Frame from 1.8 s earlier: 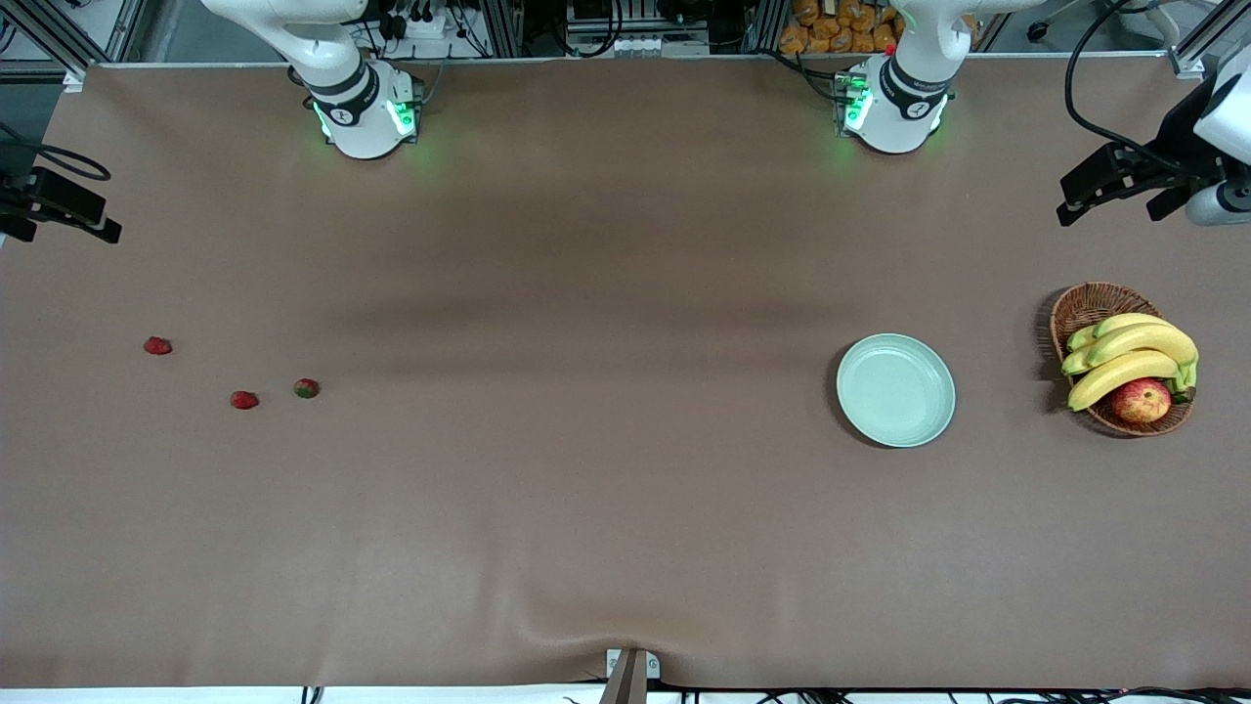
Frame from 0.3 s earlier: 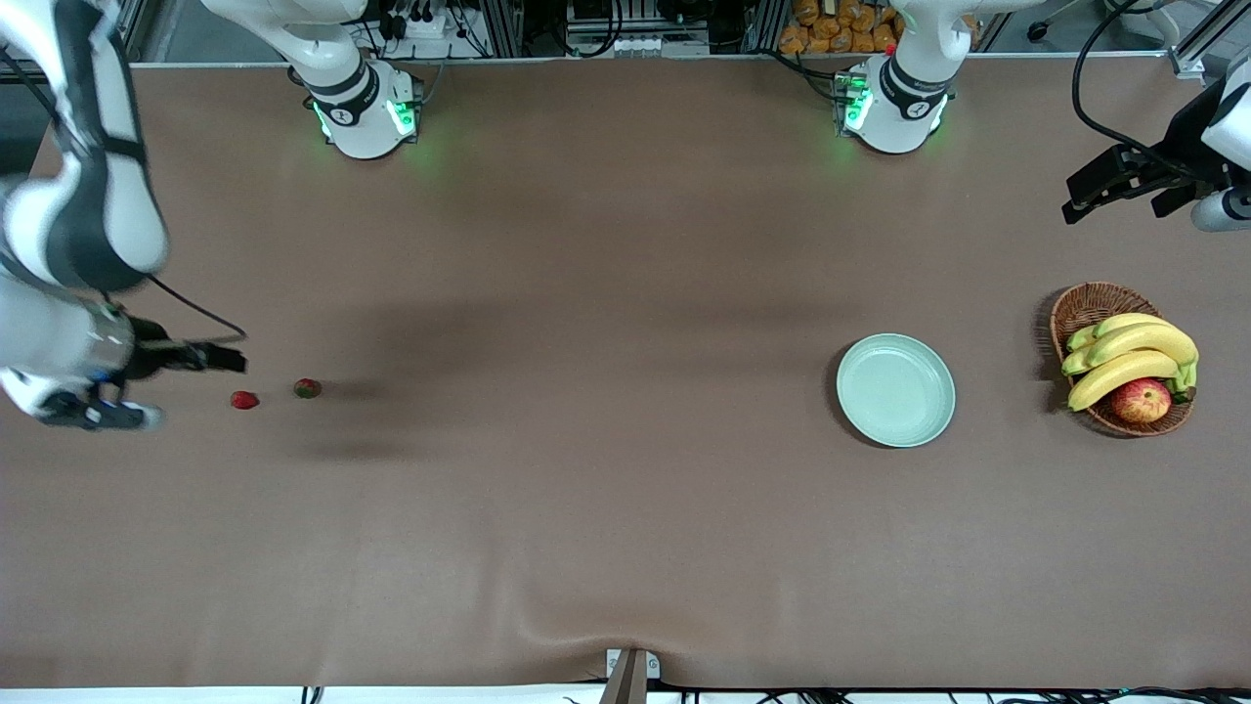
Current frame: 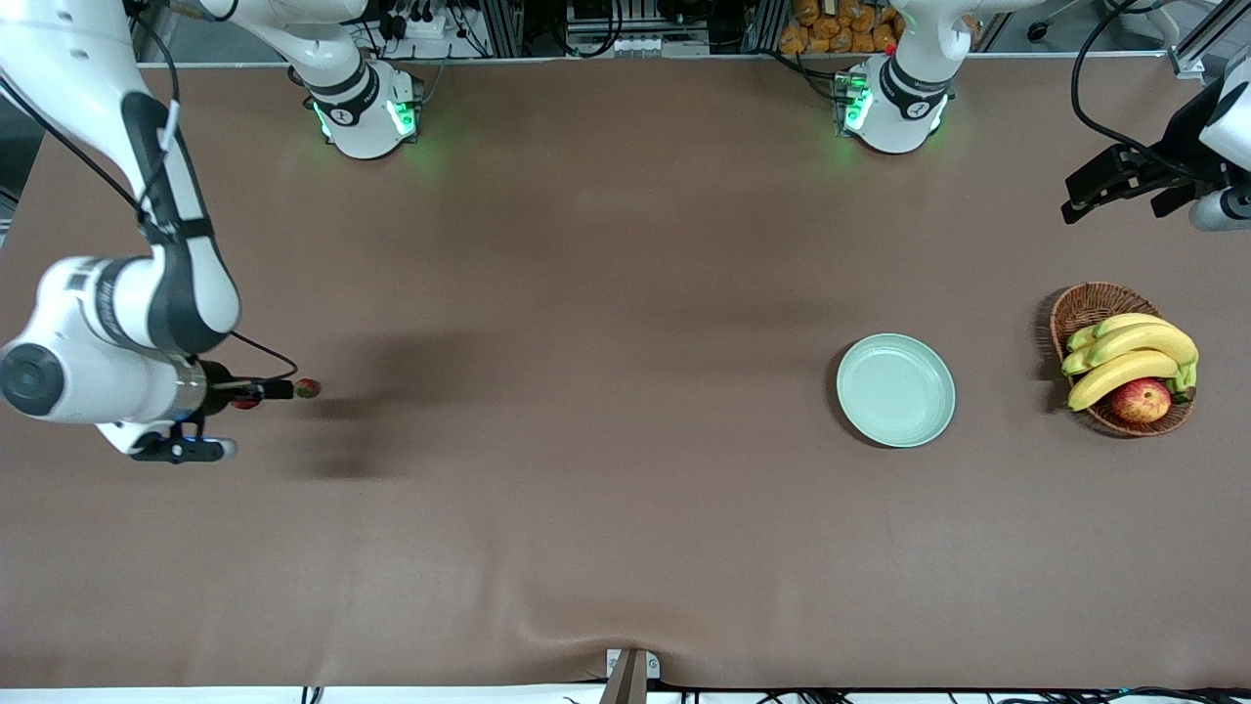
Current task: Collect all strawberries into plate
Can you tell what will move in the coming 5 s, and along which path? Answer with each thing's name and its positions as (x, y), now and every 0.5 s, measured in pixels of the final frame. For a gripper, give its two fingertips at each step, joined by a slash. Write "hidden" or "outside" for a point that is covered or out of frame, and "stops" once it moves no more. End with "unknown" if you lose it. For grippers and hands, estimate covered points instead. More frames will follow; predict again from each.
dark red strawberry with green top: (307, 387) hidden hidden hidden hidden hidden hidden hidden (669, 366) hidden hidden
robot's left gripper: (1067, 218)/(1150, 211) (1065, 218)/(1148, 211) (1074, 220)/(1160, 211) (1075, 220)/(1160, 211) (1068, 226)/(1153, 217) (1061, 238)/(1145, 229) (1057, 251)/(1138, 243) (1045, 270)/(1125, 264) (997, 305)/(1074, 301) (815, 372)/(879, 360) (674, 397)/(725, 374)
robot's right gripper: (232, 391)/(287, 391) (265, 395)/(315, 392) (277, 387)/(326, 384) (283, 385)/(324, 383) (296, 388)/(313, 386) (374, 408)/(391, 402) (561, 385)/(579, 382) (660, 362)/(677, 361) (607, 380)/(659, 383) (420, 426)/(475, 434) (253, 420)/(306, 420)

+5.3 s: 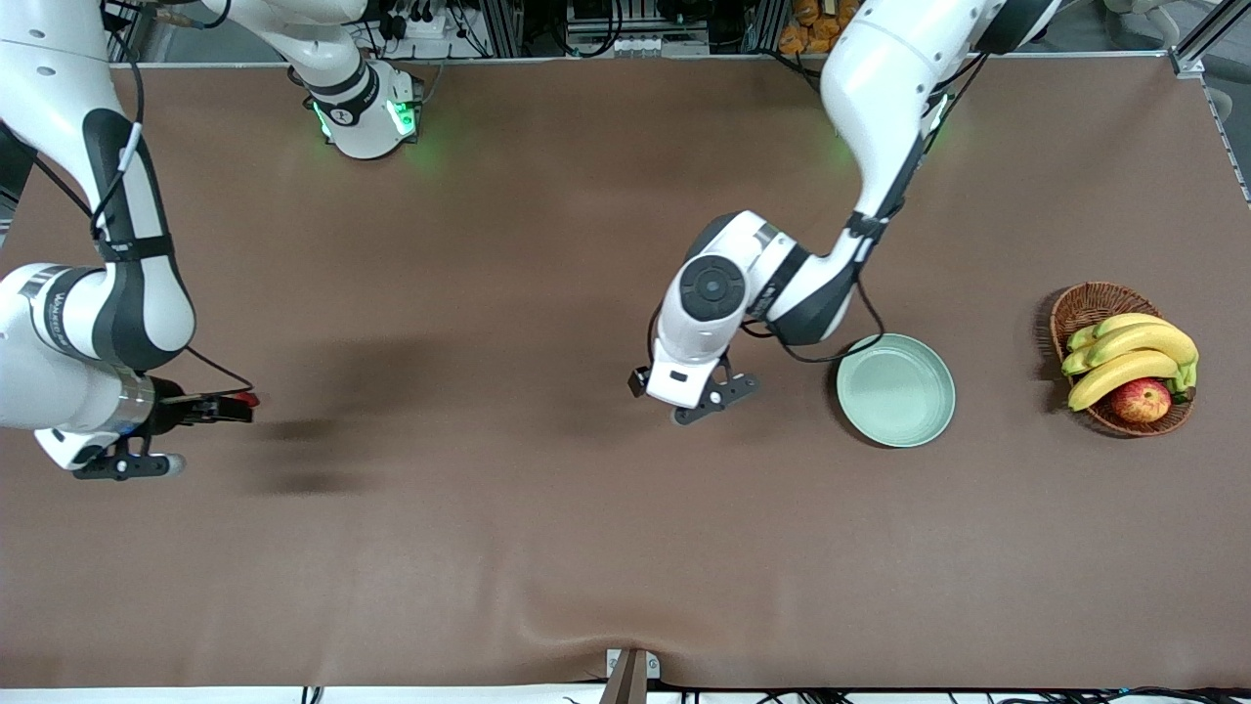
red strawberry: (244, 399) hidden hidden hidden hidden hidden hidden hidden hidden hidden (645, 352)
robot's left gripper: (649, 390)/(697, 367) (646, 380)/(687, 360) (648, 367)/(675, 354) (676, 381)/(690, 375) (791, 407)/(807, 402) (879, 402)/(895, 397) (890, 415)/(934, 401) (818, 410)/(874, 391) (750, 391)/(803, 368) (713, 387)/(762, 361) (677, 381)/(721, 351)
robot's right gripper: (193, 419)/(247, 416) (201, 420)/(254, 417) (205, 407)/(256, 405) (213, 405)/(263, 403) (222, 404)/(260, 403) (239, 409)/(259, 407) (338, 440)/(360, 432) (507, 413)/(529, 406) (612, 359)/(633, 355) (618, 353)/(652, 350) (503, 384)/(559, 382)

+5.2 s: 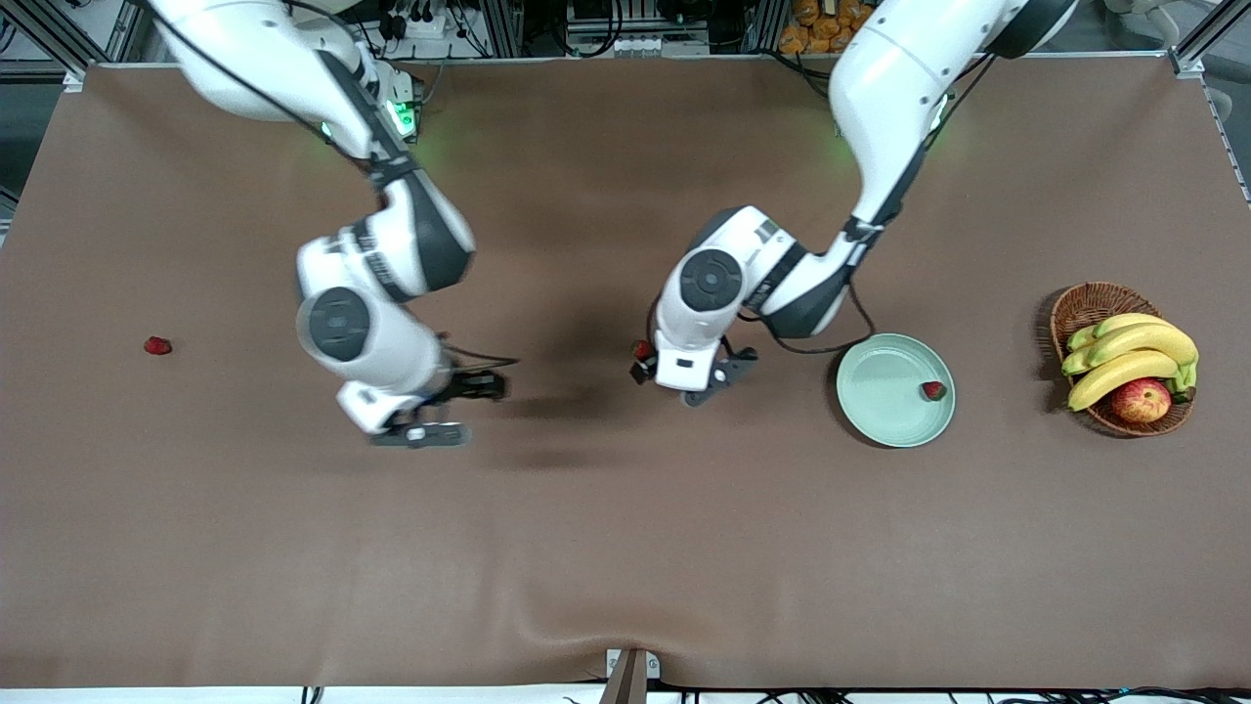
red strawberry: (645, 352) hidden hidden hidden hidden hidden hidden hidden hidden hidden (899, 401)
red strawberry: (156, 346) (156, 346) (156, 346) (156, 346) hidden hidden hidden hidden hidden (209, 407) hidden
robot's left gripper: (650, 375)/(692, 345) (623, 366)/(658, 332) (626, 363)/(655, 335) (636, 363)/(649, 352) (716, 388)/(730, 376) (851, 397)/(867, 387) (884, 405)/(908, 393) (847, 408)/(898, 388) (785, 411)/(837, 388) (754, 419)/(804, 392) (735, 415)/(782, 384)
robot's right gripper: (441, 396)/(498, 395) (316, 388)/(372, 390) (202, 376)/(258, 376) (118, 347)/(171, 347) (99, 341)/(150, 343) (121, 353)/(168, 352) (129, 349)/(174, 347) (140, 346)/(178, 344) (151, 345)/(169, 344) (175, 393)/(194, 387) (335, 439)/(352, 425)

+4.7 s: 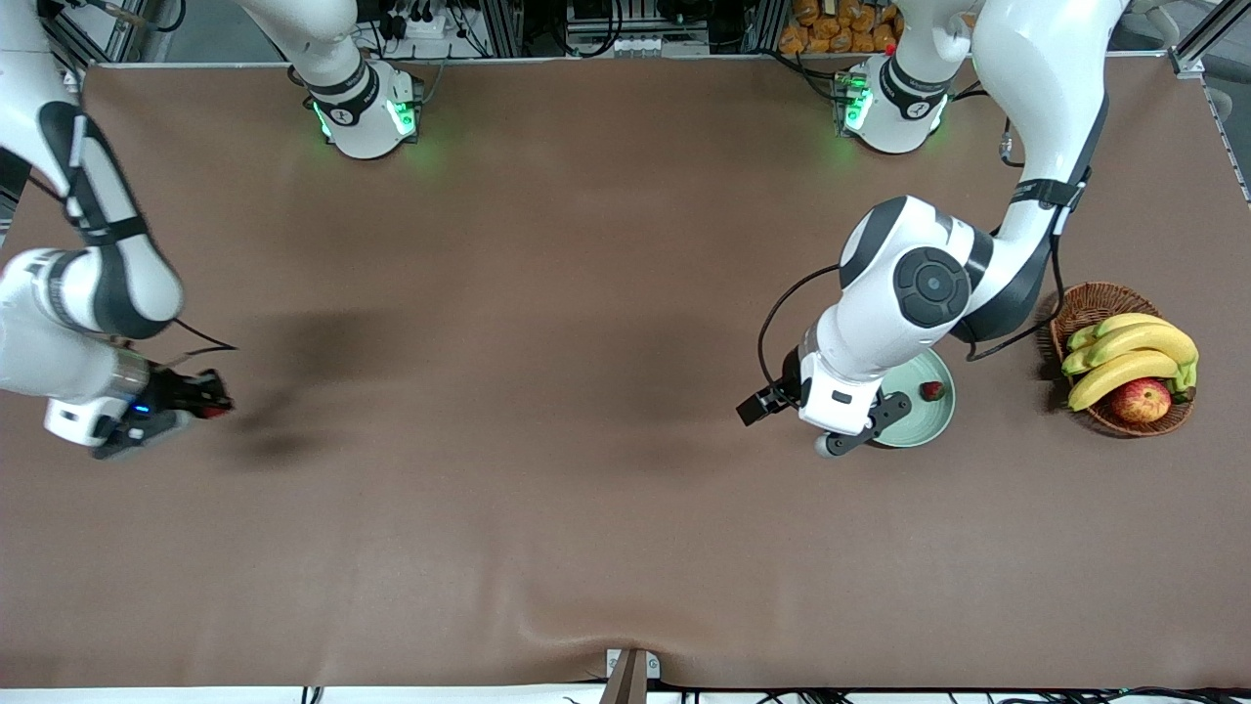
red strawberry: (209, 407) hidden hidden (594, 448) (598, 441) (600, 440) hidden hidden hidden hidden hidden
robot's left gripper: (747, 419)/(796, 391) (737, 416)/(782, 383) (737, 417)/(782, 383) (709, 404)/(754, 372) (674, 406)/(717, 374) (603, 430)/(640, 402) (595, 452)/(624, 431) (588, 452)/(616, 434) (588, 451)/(604, 441) (591, 453)/(605, 444) (638, 450)/(653, 439)
robot's right gripper: (212, 414)/(231, 405) (396, 446)/(411, 432) (565, 437)/(581, 425) (581, 457)/(609, 437) (469, 486)/(522, 459) (309, 425)/(373, 410) (193, 347)/(262, 339) (103, 281)/(175, 278) (80, 257)/(155, 254) (45, 263)/(124, 258) (32, 264)/(113, 258)

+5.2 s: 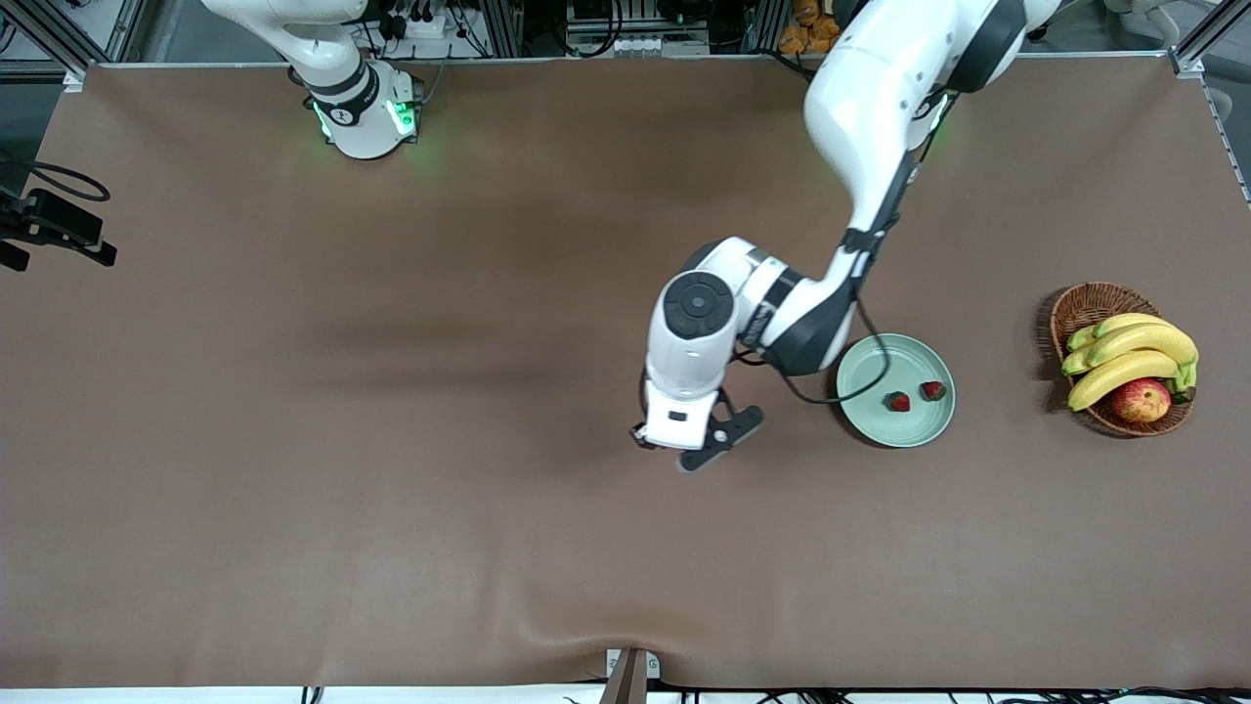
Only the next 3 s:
robot's left gripper: (666, 443)/(682, 432) (784, 420)/(802, 412) (861, 389)/(879, 383) (873, 391)/(907, 377) (917, 378)/(977, 352) (986, 346)/(1059, 323) (1069, 293)/(1148, 284)

